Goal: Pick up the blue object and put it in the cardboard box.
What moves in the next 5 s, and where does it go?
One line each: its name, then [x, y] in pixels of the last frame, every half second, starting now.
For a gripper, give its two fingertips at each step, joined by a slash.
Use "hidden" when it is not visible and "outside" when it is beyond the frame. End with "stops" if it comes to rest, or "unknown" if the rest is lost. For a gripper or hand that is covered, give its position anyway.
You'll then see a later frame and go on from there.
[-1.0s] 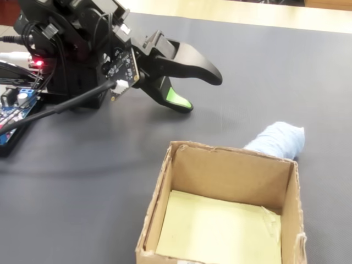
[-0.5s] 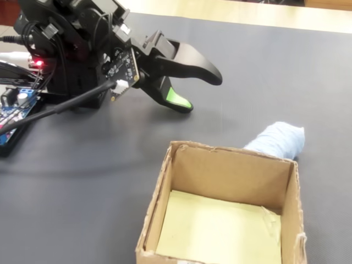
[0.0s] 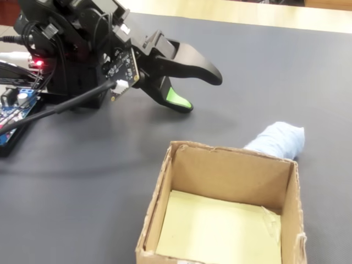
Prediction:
light blue yarn spool: [274, 146] [274, 146] [274, 146] [274, 146] [274, 146] [274, 146] [275, 147] [275, 147] [276, 141] [277, 124] [259, 130]
black robot gripper: [219, 81]/[190, 109] [219, 81]/[190, 109] [219, 81]/[190, 109] [219, 81]/[190, 109] [220, 86]/[191, 109] [253, 75]/[222, 92] [268, 107]/[237, 115] [282, 139]/[252, 138] [291, 149]/[259, 146] [292, 126]/[256, 130] [272, 129]/[236, 134]

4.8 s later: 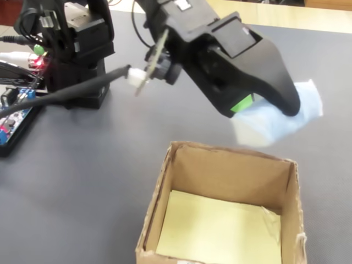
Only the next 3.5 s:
light blue yarn spool: [277, 114] [232, 154] [222, 196] [215, 232] stops
black robot gripper: [293, 112]/[255, 120] [241, 155]/[207, 154] [258, 105]/[228, 126] [270, 59]/[244, 98] [252, 56]/[226, 93] [231, 70]/[204, 102] [223, 77]/[195, 106] [220, 80]/[192, 107]

